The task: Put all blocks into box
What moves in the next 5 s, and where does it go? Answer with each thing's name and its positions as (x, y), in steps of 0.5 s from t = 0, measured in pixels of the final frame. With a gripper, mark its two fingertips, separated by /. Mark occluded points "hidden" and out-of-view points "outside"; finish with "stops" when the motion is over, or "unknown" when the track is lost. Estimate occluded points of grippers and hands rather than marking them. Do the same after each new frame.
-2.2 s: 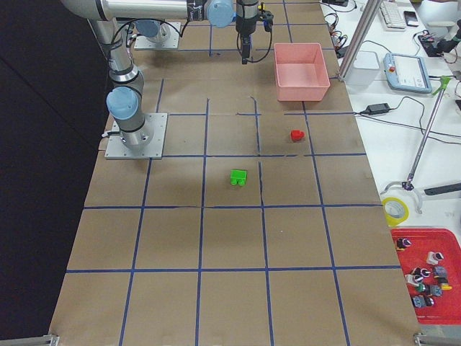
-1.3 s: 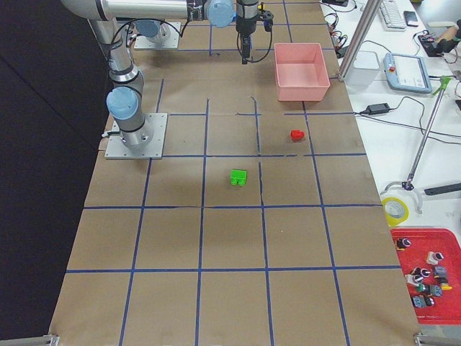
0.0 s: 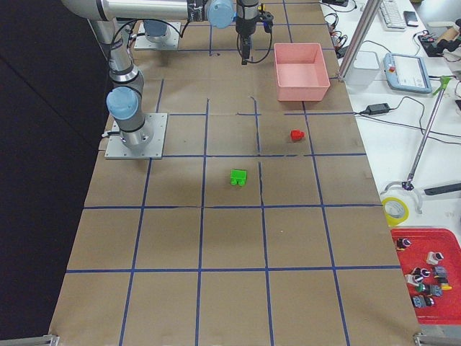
robot's left gripper: outside outside outside outside (237, 4)/(241, 10) (237, 14)/(240, 21) (235, 15)/(239, 22) (234, 15)/(237, 22) (233, 16)/(236, 22) (232, 16)/(234, 21) outside/(243, 2)
robot's right gripper: (243, 52)/(244, 65) (244, 52)/(245, 65) (244, 54)/(245, 68) (246, 78)/(248, 91) (249, 95)/(251, 110) (247, 123)/(247, 141) (242, 149)/(239, 167) (239, 162)/(236, 180) (239, 167)/(236, 185) (239, 170)/(236, 187) (239, 171)/(236, 189)

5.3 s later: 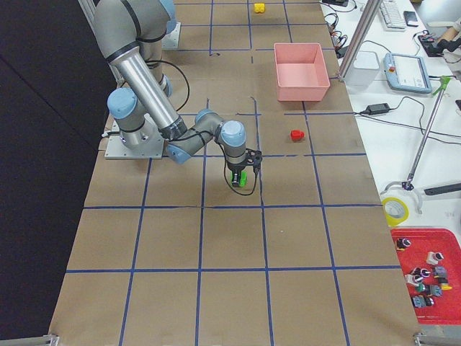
green block: (238, 177) (243, 171) (260, 143) (280, 105) (289, 86) (293, 77) (297, 68) (292, 72) (288, 76) stops
blue block: hidden hidden (288, 14) (293, 33) (295, 48) (294, 57) (293, 66) stops
robot's left gripper: outside outside (289, 6)/(289, 12) (296, 35)/(297, 41) (298, 46)/(299, 53) (301, 29)/(303, 39) (298, 1)/(299, 10) outside outside outside (257, 1)/(259, 7)
robot's right gripper: (239, 174)/(237, 188) (241, 170)/(240, 182) (262, 139)/(266, 150) (279, 98)/(286, 108) (290, 68)/(298, 78) (296, 52)/(303, 61) (298, 41)/(309, 54) (298, 42)/(309, 56) (296, 59)/(305, 75) (292, 91)/(298, 107) (291, 118)/(296, 133)

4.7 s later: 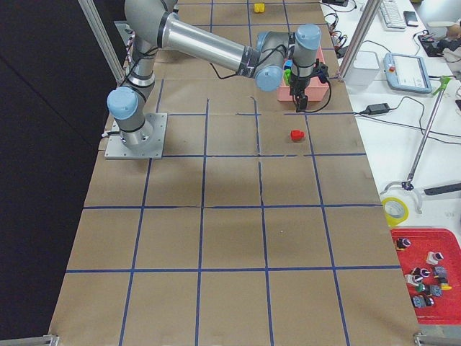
red block: (297, 135) (297, 135) (297, 135) (297, 135) (297, 135) (301, 109) (305, 83) (307, 68) (304, 74) (301, 79) (300, 81)
robot's left gripper: outside (257, 4)/(259, 10) (258, 7)/(260, 13) (258, 8)/(260, 13) (258, 9)/(260, 13) (261, 3)/(262, 7) outside outside (290, 4)/(292, 8) (294, 25)/(298, 29) (297, 48)/(301, 53)
robot's right gripper: (292, 102)/(298, 117) (291, 122)/(295, 137) (293, 126)/(298, 140) (294, 129)/(298, 142) (294, 132)/(297, 141) (293, 125)/(295, 130) (303, 89)/(306, 94) (305, 60)/(309, 65) (304, 53)/(308, 60) (302, 49)/(311, 64) (281, 54)/(286, 71)

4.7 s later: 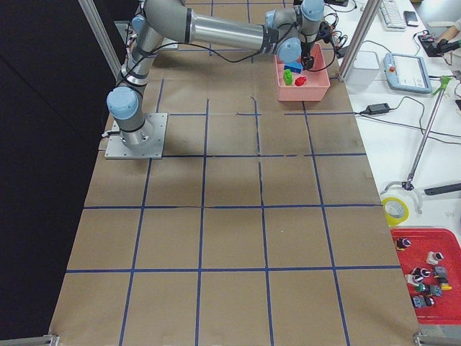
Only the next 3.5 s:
yellow block: hidden (301, 58) (299, 65) (296, 76) stops
robot's left gripper: (295, 33)/(299, 38) (297, 55)/(302, 60) (300, 51)/(306, 58) (290, 15)/(292, 25) outside outside stops
robot's right gripper: (299, 53)/(307, 68) (274, 48)/(279, 64) (242, 42)/(244, 57) (231, 53)/(229, 67) stops

